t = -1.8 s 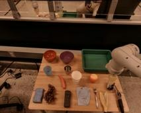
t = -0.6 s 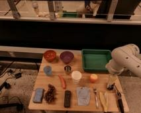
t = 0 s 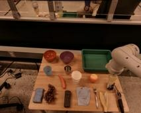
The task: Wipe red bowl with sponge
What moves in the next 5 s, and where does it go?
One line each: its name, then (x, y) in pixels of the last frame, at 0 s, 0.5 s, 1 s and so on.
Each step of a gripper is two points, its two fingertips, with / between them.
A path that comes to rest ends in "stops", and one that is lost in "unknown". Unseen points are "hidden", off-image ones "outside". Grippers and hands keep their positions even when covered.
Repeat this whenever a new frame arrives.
robot's right gripper: (110, 83)/(106, 67) (110, 83)/(106, 67) (110, 83)/(106, 67) (110, 83)/(106, 67) (110, 83)/(106, 67) (110, 83)/(106, 67) (110, 83)/(105, 67) (101, 84)/(94, 68) (93, 87)/(83, 71) (83, 91)/(71, 76) (77, 94)/(64, 80)

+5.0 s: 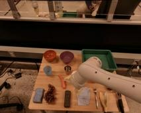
robot's right gripper: (77, 94)/(64, 80) (69, 97)/(56, 83) (62, 99)/(48, 86) (59, 102)/(43, 90) (51, 104)/(35, 93) (42, 105)/(25, 95) (38, 108)/(21, 98) (34, 107)/(18, 97) (31, 104)/(16, 94) (33, 101)/(18, 93) (38, 93)/(24, 85)

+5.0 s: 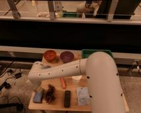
blue sponge: (39, 95) (39, 95) (39, 95) (39, 95) (38, 95) (38, 94) (40, 92) (42, 88) (41, 83) (40, 79) (42, 73)
robot's right gripper: (38, 93)/(24, 85) (44, 93)/(30, 85) (44, 97)/(29, 90) (41, 99)/(26, 93) (39, 101)/(26, 96) (34, 98)/(31, 97) (36, 95)/(34, 94) (39, 91)/(37, 89) (37, 87)/(34, 85) (35, 82)/(33, 80) (37, 75)/(35, 73)

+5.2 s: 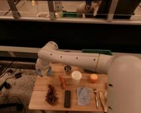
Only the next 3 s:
blue sponge: (43, 71) (50, 66) (51, 61) (56, 58) (56, 58) (60, 57) (62, 56)
robot's right gripper: (39, 72)/(37, 71) (46, 68)/(44, 66) (47, 63)/(45, 61) (52, 59)/(51, 57) (52, 59)/(51, 57) (52, 59)/(51, 57) (59, 55)/(58, 53)

